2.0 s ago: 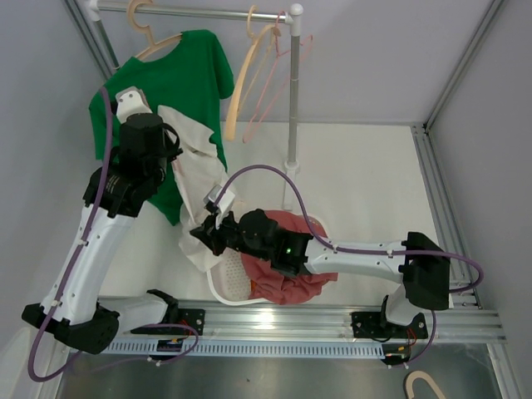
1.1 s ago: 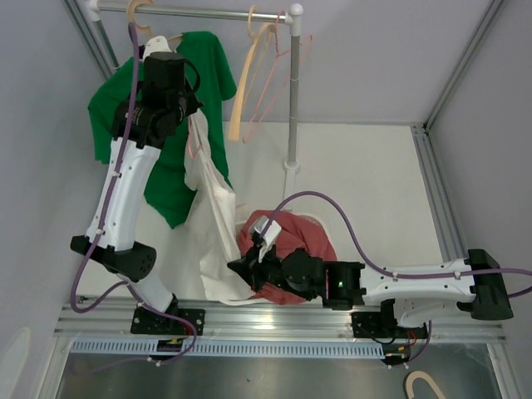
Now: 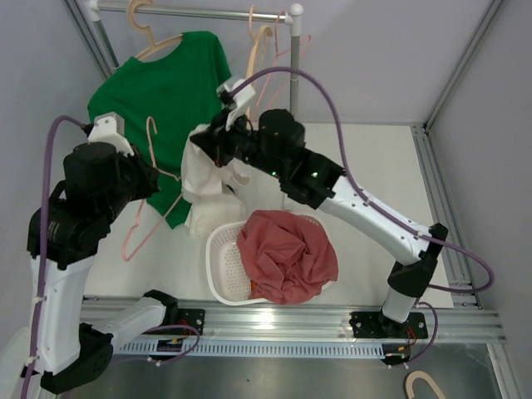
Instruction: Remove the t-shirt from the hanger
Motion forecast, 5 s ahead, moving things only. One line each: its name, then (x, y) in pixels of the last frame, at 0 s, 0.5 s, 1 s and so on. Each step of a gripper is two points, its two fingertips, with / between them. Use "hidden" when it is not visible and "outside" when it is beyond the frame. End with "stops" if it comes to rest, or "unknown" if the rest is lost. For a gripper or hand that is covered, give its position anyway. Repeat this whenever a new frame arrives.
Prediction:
white t-shirt: (211, 185) (245, 170) (300, 197) (290, 249) (281, 257) (273, 259) stops
pink wire hanger: (153, 194) (156, 178) (159, 151) (155, 105) (168, 97) (172, 86) (175, 77) (183, 68) (198, 70) (215, 72) (229, 75)
white laundry basket: (268, 259) (268, 259) (268, 259) (268, 259) (266, 261) (254, 265) stops
red t-shirt: (287, 257) (287, 257) (287, 257) (286, 260) (283, 264) (273, 268) stops
robot's left gripper: (156, 171)/(156, 171) (155, 163)/(155, 163) (157, 129)/(157, 129) (150, 79)/(150, 79) (168, 72)/(168, 72) (174, 65)/(174, 65) (176, 57)/(176, 57) (185, 48)/(185, 48) (191, 42)/(191, 42) (221, 54)/(224, 54) (214, 57)/(225, 57)
robot's right gripper: (192, 137)/(192, 137) (262, 39)/(262, 39) (294, 95)/(294, 95) (270, 232)/(270, 232) (267, 292)/(267, 292) (260, 291)/(261, 290) (260, 290)/(272, 281) (265, 272)/(282, 261) (267, 268)/(285, 258) stops

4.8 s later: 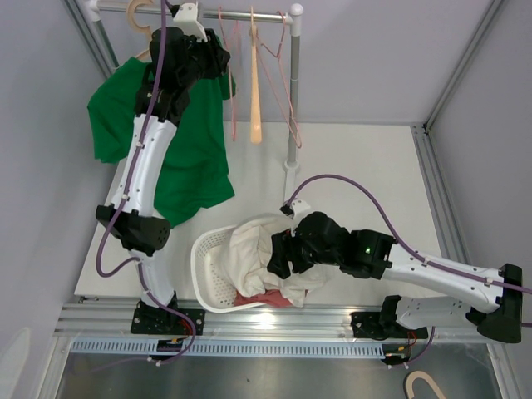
green t-shirt: (170, 122) (170, 122) (170, 122) (170, 122) (170, 122) (169, 122) (168, 121) (168, 128) (169, 137) (182, 171) (186, 191)
pink wire hanger: (231, 75) (225, 76) (226, 75) (222, 76) (220, 73) (221, 74) (223, 75) stops
beige plastic hanger: (153, 57) (153, 57) (153, 57) (153, 57) (153, 57) (152, 54) (151, 50) (151, 58) (153, 72) (155, 110) hidden
robot's left gripper: (219, 55)/(229, 55) (177, 54)/(203, 55) (128, 45)/(159, 46) (135, 35)/(165, 40) (121, 23)/(151, 26) (143, 25)/(143, 25) (145, 24)/(145, 24) (135, 15)/(135, 15) (149, 53)/(149, 53) (152, 84)/(152, 84) (150, 92)/(150, 92)
robot's right gripper: (268, 267)/(286, 257) (263, 269)/(280, 259) (265, 270)/(281, 259) (270, 266)/(285, 255) (270, 265)/(285, 255) (270, 261)/(286, 252) (269, 261)/(285, 252) (268, 260)/(284, 251) (255, 244)/(272, 232) (208, 223)/(223, 203) (167, 214)/(183, 190)

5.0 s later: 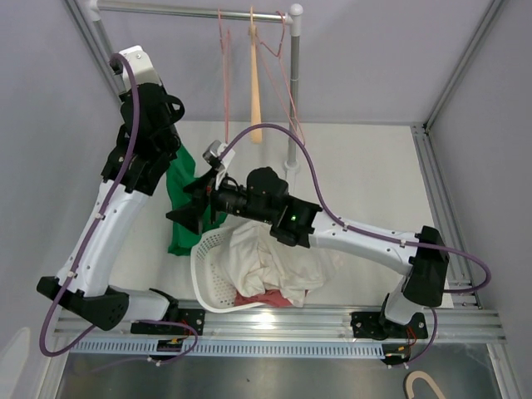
green t-shirt: (186, 193) (185, 192) (185, 191) (190, 196) (193, 196) (194, 189) (209, 186) (278, 152) (299, 157) (267, 201) (250, 234)
beige plastic hanger: hidden hidden hidden hidden (172, 101) (156, 148) (138, 188) (146, 190) (150, 191) (149, 184) (145, 164)
robot's left gripper: (150, 92)/(150, 92) (154, 83)/(154, 83) (155, 75)/(155, 75) (157, 59)/(157, 59) (159, 56)/(159, 56) (138, 99)/(138, 99) (131, 140)/(131, 140) (139, 148)/(139, 148) (142, 148)/(142, 148) (140, 144)/(140, 144) (135, 123)/(135, 123)
robot's right gripper: (167, 214)/(183, 190) (163, 208)/(171, 198) (170, 202)/(170, 202) (181, 228)/(181, 228) (198, 238)/(198, 238) (192, 159)/(192, 159) (186, 124)/(186, 124) (257, 41)/(257, 41) (303, 13)/(303, 13) (246, 110)/(246, 110) (258, 255)/(258, 255)

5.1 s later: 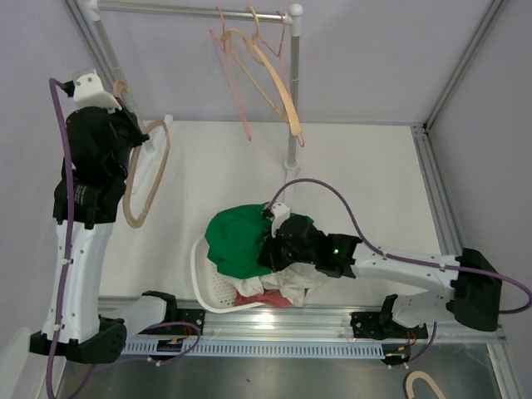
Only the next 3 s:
green t-shirt: (248, 239) (234, 252) (236, 252) stops
beige plastic hanger: (145, 161) (146, 123) (148, 112) (150, 97) (159, 79) (167, 62) (175, 67)
robot's left gripper: (132, 115)/(132, 115) (132, 76)/(132, 76) (132, 57)/(132, 57) (138, 49)/(138, 49) (150, 31)/(150, 31) (160, 17)/(160, 17) (171, 39)/(175, 38)
robot's right gripper: (259, 260)/(259, 260) (230, 296)/(230, 296) (244, 294)/(248, 290) (244, 278)/(251, 271) (266, 260)/(282, 249) (281, 253)/(296, 244) (284, 251)/(300, 242)

